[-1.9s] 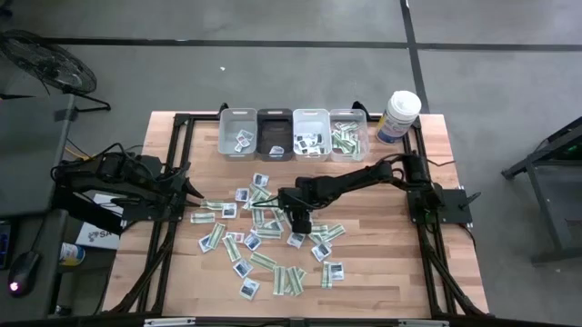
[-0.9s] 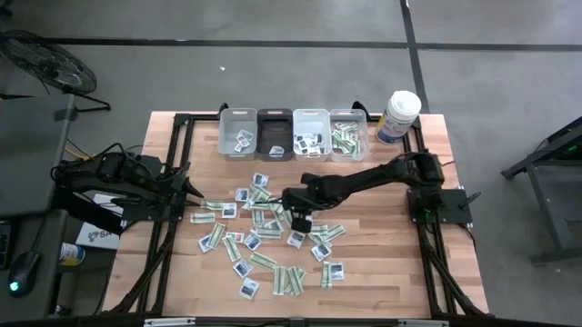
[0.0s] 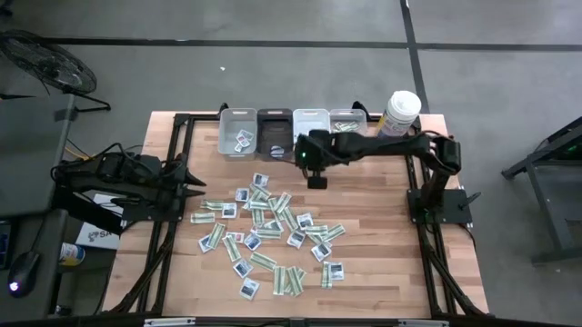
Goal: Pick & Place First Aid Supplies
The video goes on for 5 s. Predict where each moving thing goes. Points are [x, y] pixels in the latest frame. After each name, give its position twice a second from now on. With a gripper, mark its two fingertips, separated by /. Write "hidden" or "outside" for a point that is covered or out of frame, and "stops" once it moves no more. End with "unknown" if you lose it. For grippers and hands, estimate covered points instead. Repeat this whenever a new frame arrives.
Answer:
robot's left gripper: [207, 185]/[206, 192] [207, 176]/[208, 183] [208, 172]/[209, 179] [208, 170]/[209, 177] [208, 170]/[209, 178] [208, 177]/[209, 184] [208, 185]/[207, 192] [208, 187]/[206, 195] stops
robot's right gripper: [309, 163]/[309, 163] [310, 142]/[310, 142] [310, 140]/[310, 140] [314, 142]/[313, 136] [322, 150]/[323, 143] [315, 187]/[317, 180] [313, 226]/[313, 217] [308, 242]/[309, 228] [307, 238]/[308, 224] [307, 232]/[310, 218] [308, 235]/[311, 224]

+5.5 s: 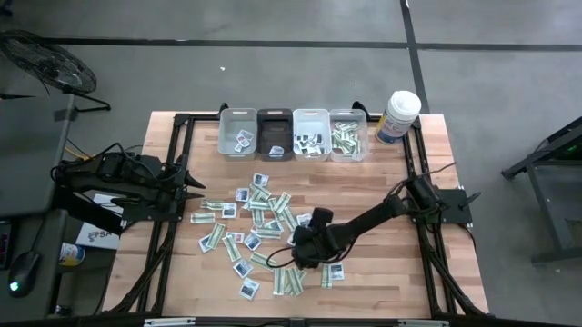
robot's right gripper: [307, 234]/[310, 223] [309, 230]/[310, 226] [307, 233]/[307, 233] [303, 230]/[303, 230] [317, 198]/[317, 198] [328, 170]/[328, 170] [340, 138]/[340, 138] [342, 124]/[342, 124] [339, 126]/[339, 126] [338, 128]/[343, 126] [334, 135]/[341, 130]

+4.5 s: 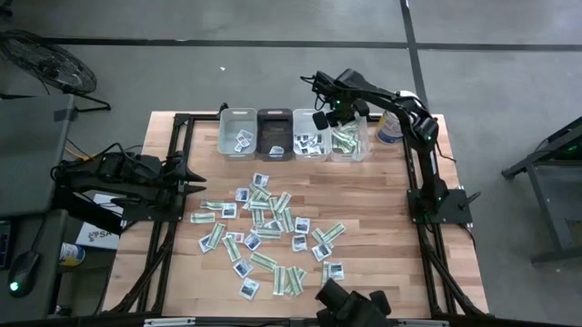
robot's left gripper: [206, 181]/[207, 188] [206, 181]/[206, 188] [206, 186]/[205, 193] [204, 189]/[203, 197] [204, 191]/[202, 198] [204, 193]/[202, 200] [204, 193]/[202, 200] [204, 192]/[202, 200] [204, 191]/[203, 198] [204, 189]/[203, 197] [205, 186]/[204, 193]
robot's right gripper: [338, 128]/[343, 126] [334, 135]/[341, 130] [332, 161]/[338, 154] [326, 207]/[332, 200] [339, 229]/[345, 222] [341, 232]/[346, 225] [341, 235]/[346, 230] [343, 232]/[345, 231] [341, 215]/[341, 215] [347, 185]/[347, 185] [351, 157]/[351, 157]

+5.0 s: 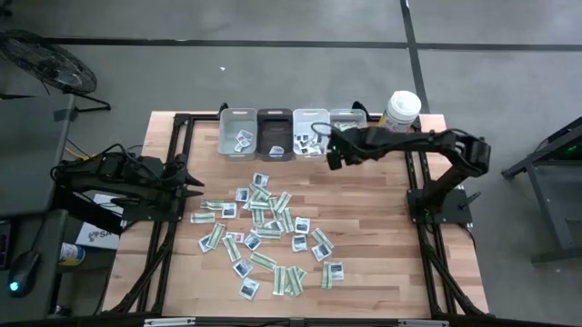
robot's left gripper: [205, 186]/[204, 193] [205, 180]/[206, 187] [205, 180]/[206, 187] [205, 175]/[206, 182] [205, 170]/[206, 177] [206, 170]/[207, 177] [207, 177]/[207, 184] [207, 188]/[205, 195] stops
robot's right gripper: [351, 157]/[351, 157] [350, 147]/[350, 147] [345, 150]/[345, 150] [356, 136]/[356, 136] [352, 138]/[352, 138] [347, 139]/[353, 138] [350, 126]/[359, 124] [347, 152]/[355, 148] [345, 192]/[353, 188] [344, 244]/[349, 236] [335, 260]/[336, 249]

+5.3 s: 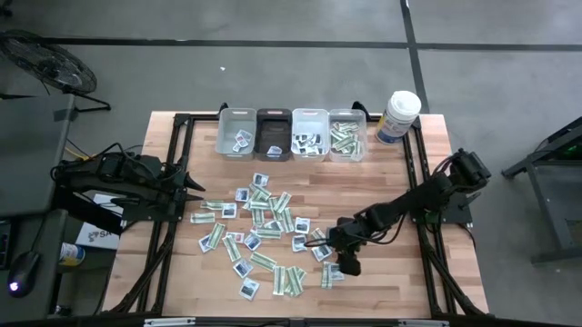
square white and blue wipe packet: [336, 271] [336, 271] [336, 272] [336, 274] [336, 275] [337, 273] [330, 253] [317, 224] [315, 193] [312, 162] [311, 143]
robot's right gripper: [336, 263]/[336, 252] [337, 266]/[335, 256] [333, 272]/[332, 262] [335, 275]/[333, 266] [334, 269]/[334, 267] [336, 268]/[336, 268] [329, 249]/[329, 249] [317, 216]/[317, 216] [310, 158]/[310, 158] [320, 135]/[320, 135] [314, 134]/[314, 134]

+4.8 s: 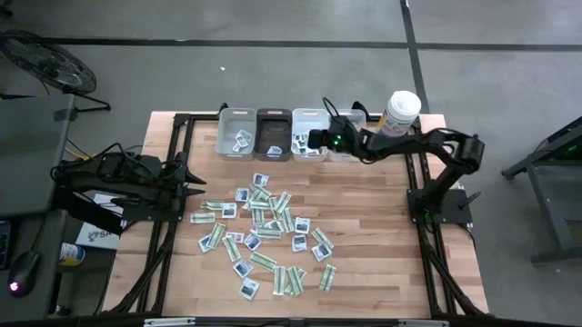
robot's right gripper: [314, 134]/[314, 134] [314, 134]/[314, 134] [309, 137]/[313, 137] [302, 156]/[304, 154] [306, 199]/[308, 197] [324, 233]/[327, 229] [328, 242]/[328, 237] [324, 246]/[325, 238] [321, 250]/[322, 242] [323, 251]/[323, 245] [323, 247]/[323, 246]

